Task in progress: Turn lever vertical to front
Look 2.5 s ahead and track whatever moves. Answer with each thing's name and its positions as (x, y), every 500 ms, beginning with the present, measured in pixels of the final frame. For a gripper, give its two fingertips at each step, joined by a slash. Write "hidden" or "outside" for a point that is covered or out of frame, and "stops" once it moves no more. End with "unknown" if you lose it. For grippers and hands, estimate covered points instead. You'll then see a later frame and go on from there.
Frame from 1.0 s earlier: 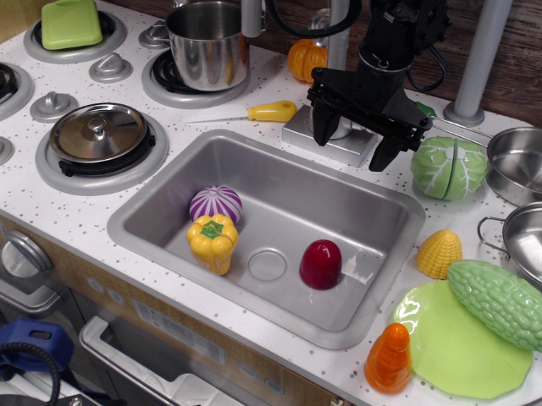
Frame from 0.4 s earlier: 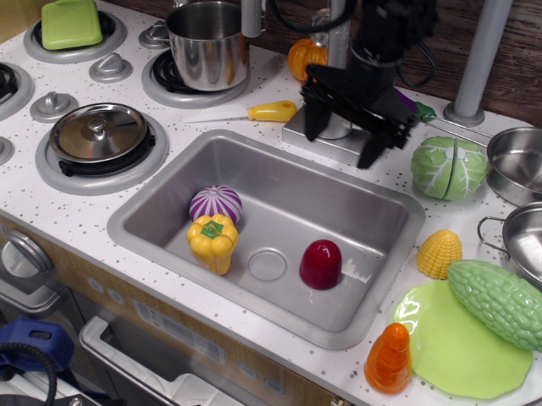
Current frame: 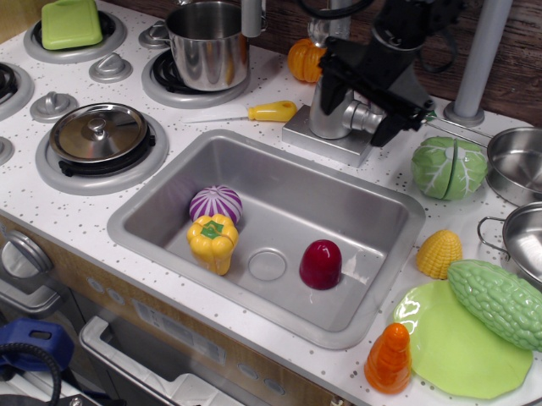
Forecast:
silver faucet lever: (379, 96) (379, 96) (379, 96) (379, 96) (378, 98) (370, 115)
black robot gripper: (327, 114)/(375, 145) (351, 88)/(399, 119) (362, 78)/(410, 108) (362, 69)/(405, 98) (367, 75)/(399, 96) (354, 108)/(381, 123)

